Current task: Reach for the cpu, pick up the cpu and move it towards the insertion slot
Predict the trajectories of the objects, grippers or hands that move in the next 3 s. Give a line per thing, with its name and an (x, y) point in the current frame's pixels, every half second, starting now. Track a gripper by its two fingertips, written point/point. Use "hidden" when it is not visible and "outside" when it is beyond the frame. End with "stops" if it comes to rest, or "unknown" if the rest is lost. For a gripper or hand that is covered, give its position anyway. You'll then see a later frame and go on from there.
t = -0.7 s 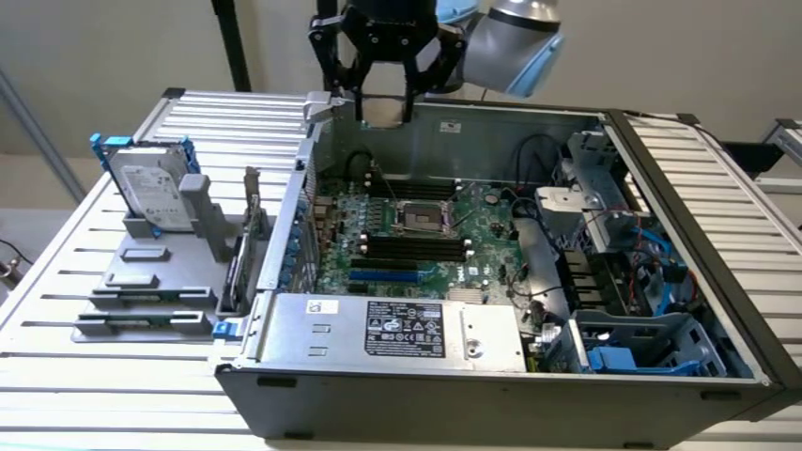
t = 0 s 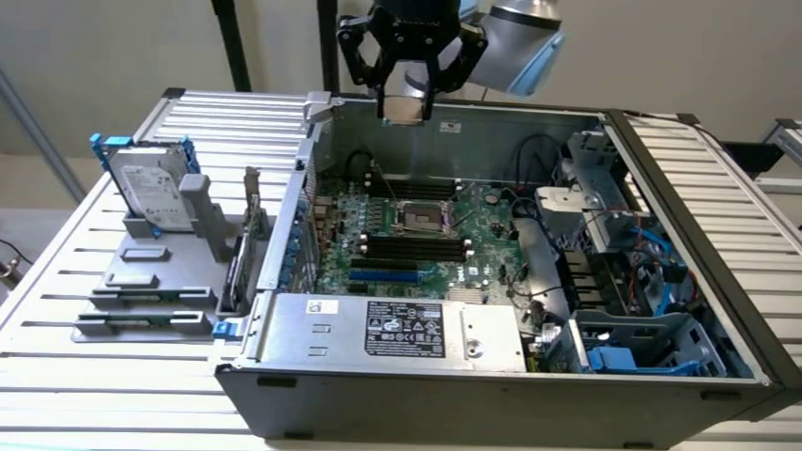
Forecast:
square silver CPU: (403, 110) (414, 109) (422, 109) (426, 108) (430, 108) stops
gripper: (431, 118)/(391, 116) (441, 116)/(403, 115) (447, 115)/(410, 113) (451, 114)/(414, 112) stops

